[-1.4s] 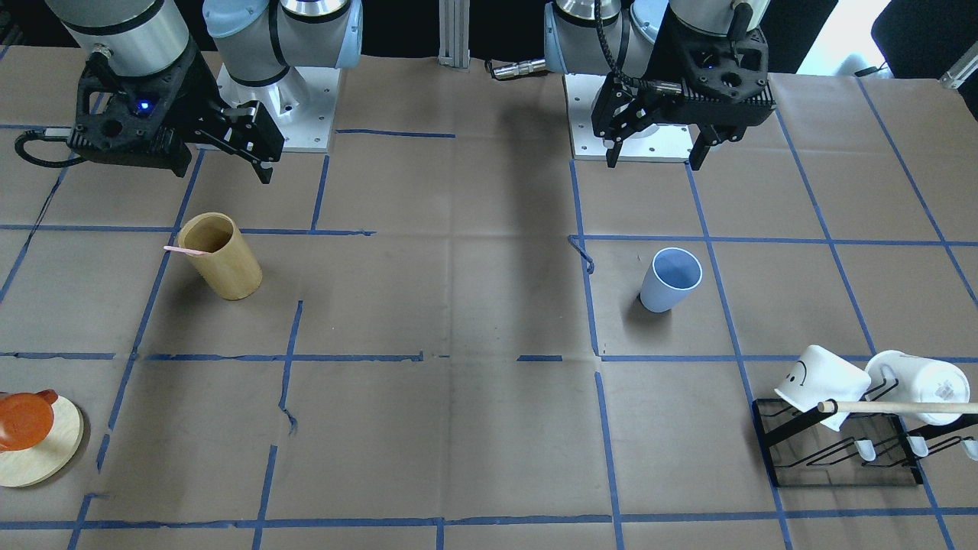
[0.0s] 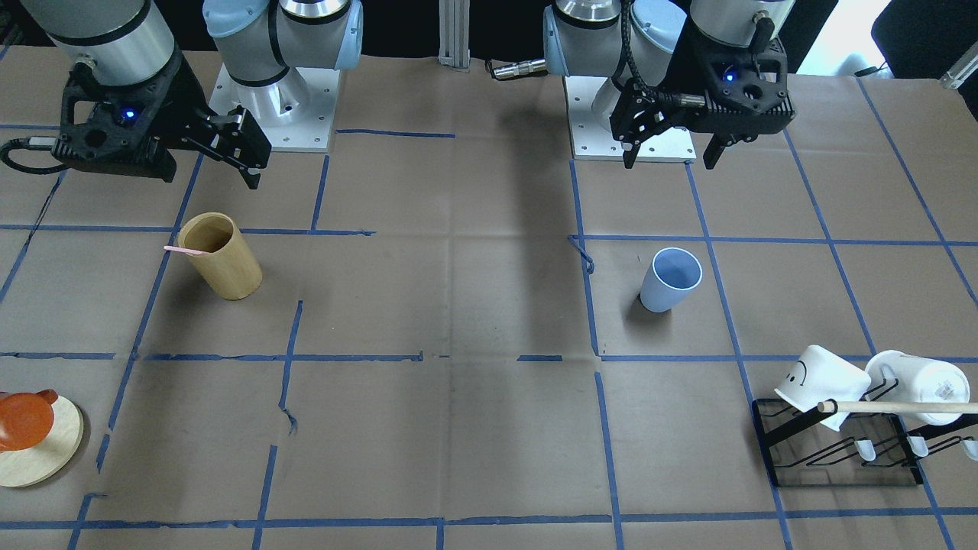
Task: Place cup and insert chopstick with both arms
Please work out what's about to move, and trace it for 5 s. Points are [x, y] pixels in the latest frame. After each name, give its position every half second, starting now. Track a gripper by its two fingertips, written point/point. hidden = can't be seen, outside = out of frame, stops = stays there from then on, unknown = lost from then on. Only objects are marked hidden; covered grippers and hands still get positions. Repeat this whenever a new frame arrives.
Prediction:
light blue cup: [669, 280] [669, 280] [669, 280] [669, 280] [656, 285] [614, 297] [514, 316] [464, 328] [456, 331] stops
pink chopstick: [197, 254] [197, 254] [197, 254] [197, 254] [198, 254] [192, 244] [167, 201] [156, 169] [180, 169] [225, 188] [297, 231]
robot's left gripper: [705, 166]/[633, 164] [709, 218]/[646, 216] [682, 263]/[627, 260] [667, 275]/[621, 271] [643, 275]/[641, 275] [596, 281]/[592, 281] [481, 297]/[478, 297] [439, 317]/[434, 317] [455, 314]/[416, 317] [513, 278]/[447, 281] [605, 202]/[532, 200]
robot's right gripper: [251, 184]/[173, 176] [175, 194]/[97, 186] [185, 232]/[116, 226] [211, 249]/[148, 244] [196, 256]/[166, 254] [170, 255]/[165, 255] [132, 219]/[126, 219] [112, 152]/[106, 151] [158, 168]/[152, 168] [201, 190]/[196, 189] [239, 211]/[233, 210]

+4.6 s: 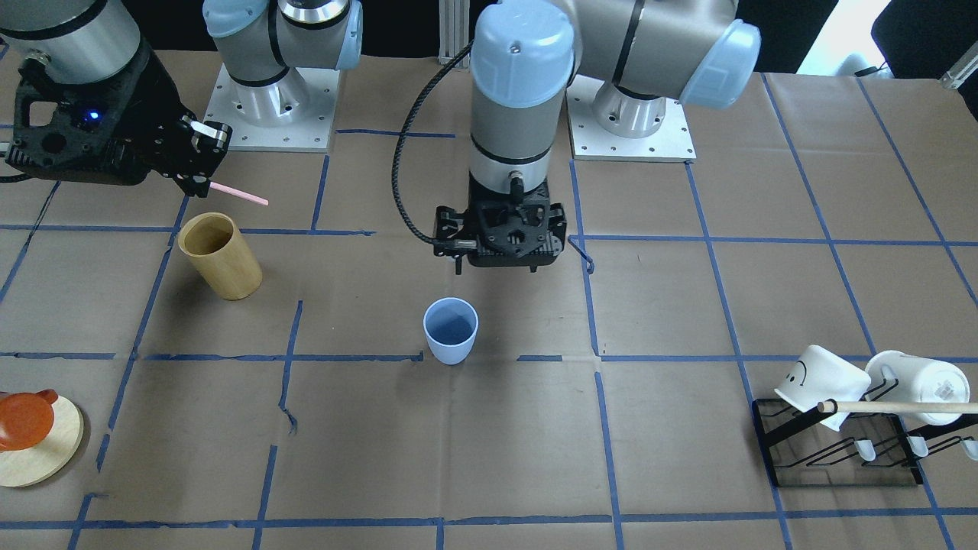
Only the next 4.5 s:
pink chopstick: [232, 191] [308, 238] [384, 286] hidden hidden hidden [442, 345] stops
robot's left gripper: [527, 268]/[460, 270] [618, 190]/[544, 188] [682, 161]/[607, 157] [691, 168]/[616, 162] [692, 171]/[617, 166] [695, 168]/[620, 164] stops
robot's right gripper: [203, 191]/[198, 190] [253, 219]/[248, 218] [364, 286]/[358, 285] [436, 320]/[431, 319] [437, 331]/[432, 330] [439, 339]/[434, 338] [453, 346]/[413, 339] [406, 329]/[329, 322] [297, 234]/[218, 229] [259, 200]/[182, 190]

